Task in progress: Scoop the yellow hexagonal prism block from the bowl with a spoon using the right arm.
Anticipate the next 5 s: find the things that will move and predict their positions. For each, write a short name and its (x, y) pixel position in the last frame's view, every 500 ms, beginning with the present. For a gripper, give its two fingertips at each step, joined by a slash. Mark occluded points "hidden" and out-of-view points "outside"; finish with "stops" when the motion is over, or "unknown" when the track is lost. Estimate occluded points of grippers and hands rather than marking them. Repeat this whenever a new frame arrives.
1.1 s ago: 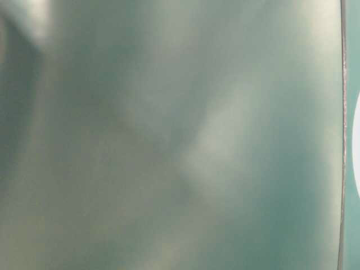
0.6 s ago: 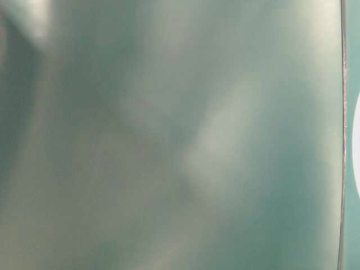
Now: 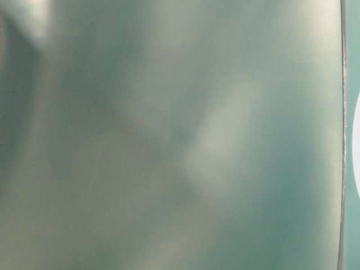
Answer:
red plastic spoon: hidden hidden hidden hidden hidden hidden hidden (350, 28) (319, 67) (319, 61) (332, 64)
black robot gripper: outside outside outside outside outside outside outside outside (310, 61)/(315, 53) (352, 80)/(355, 70) outside

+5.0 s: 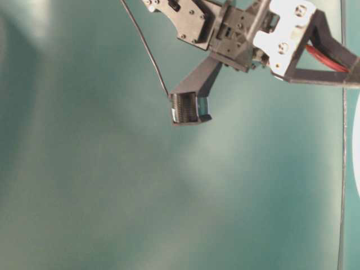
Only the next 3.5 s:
red plastic spoon: (332, 64) (337, 83) (333, 105) (318, 133) (302, 161) (267, 155) (227, 138) (194, 125)
yellow hexagonal block: hidden hidden hidden hidden (313, 211) (278, 195) (233, 174) (195, 156)
black robot gripper: outside outside outside outside (285, 153)/(294, 146) (255, 139)/(265, 133) (217, 122)/(226, 117) (185, 107)/(195, 103)

